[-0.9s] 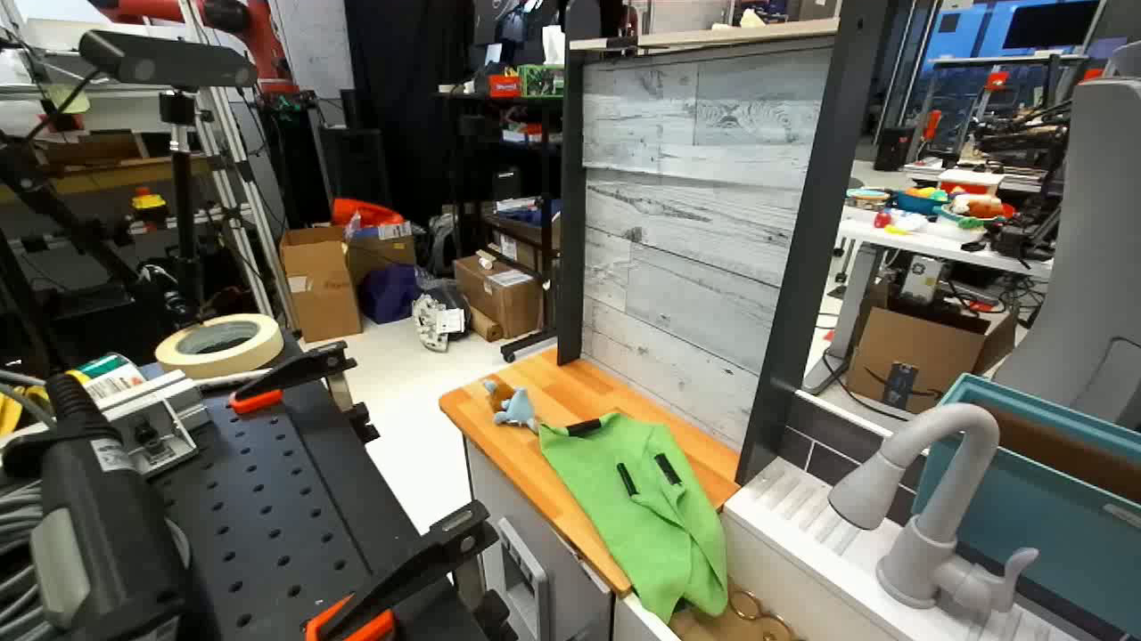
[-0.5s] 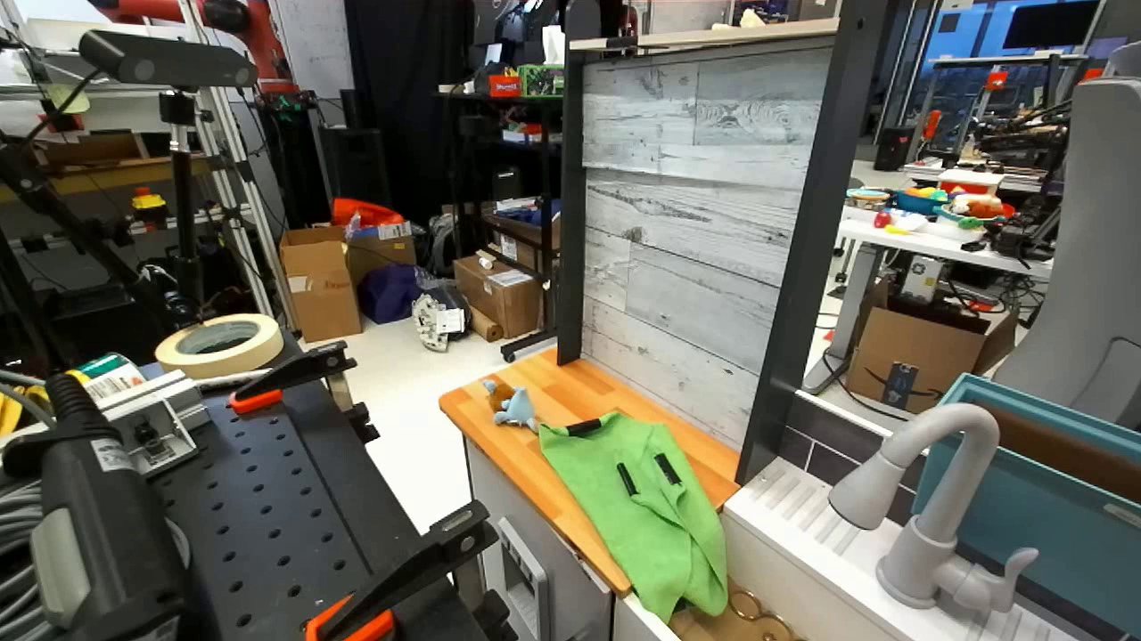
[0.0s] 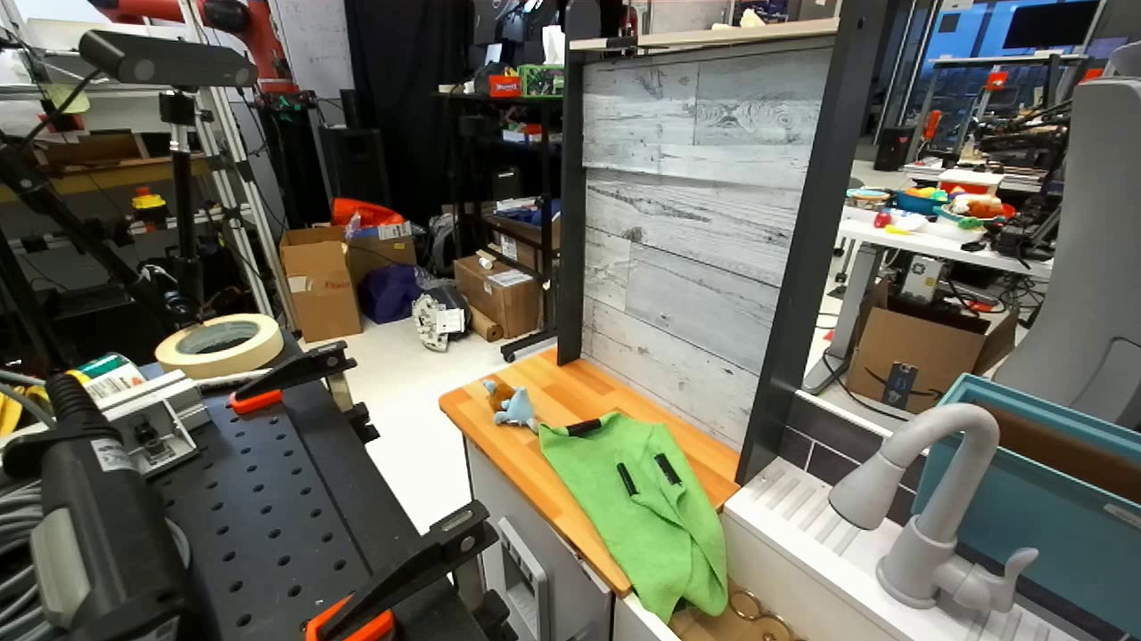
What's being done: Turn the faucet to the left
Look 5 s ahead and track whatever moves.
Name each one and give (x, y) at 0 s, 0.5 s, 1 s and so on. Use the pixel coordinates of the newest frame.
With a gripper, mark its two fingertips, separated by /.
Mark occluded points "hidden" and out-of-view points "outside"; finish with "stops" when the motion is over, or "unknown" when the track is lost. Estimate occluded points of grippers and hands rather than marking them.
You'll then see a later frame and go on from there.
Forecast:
gripper: outside outside outside (539, 68)/(521, 58) (728, 196)/(681, 174) (901, 357)/(811, 302) (985, 497)/(881, 409) (976, 489)/(875, 414) (948, 478)/(891, 439) (920, 469)/(896, 449) (894, 454)/(879, 434)

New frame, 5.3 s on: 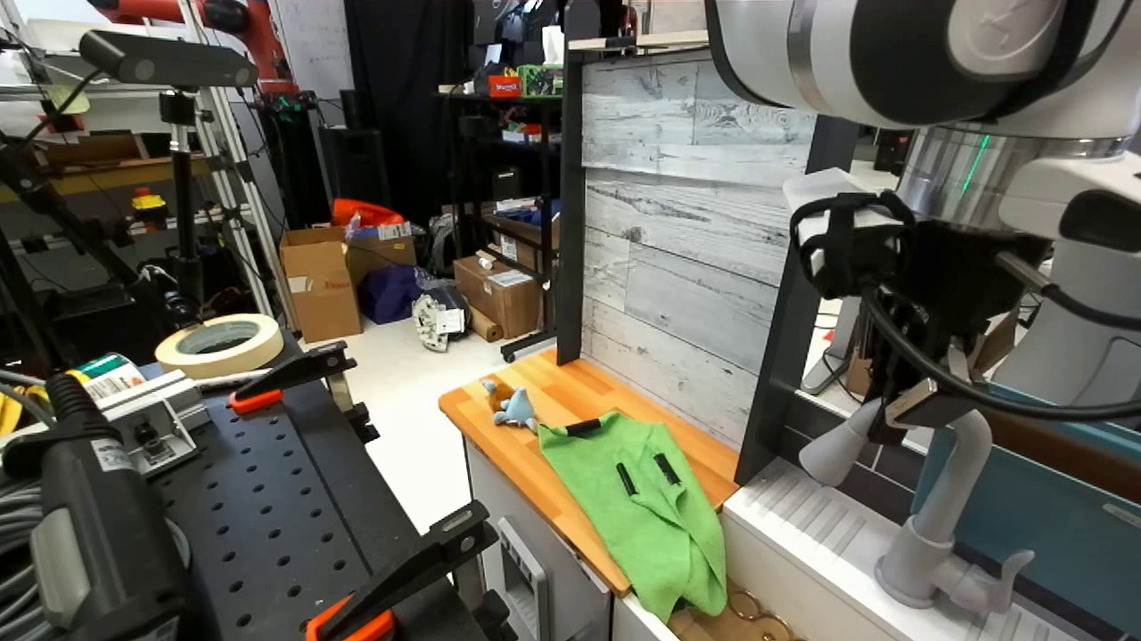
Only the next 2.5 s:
gripper: (882, 443)/(873, 424) (875, 425)/(875, 408) (876, 413)/(883, 397) (915, 404)/(944, 359) (912, 401)/(960, 323) (719, 376)/(755, 308)

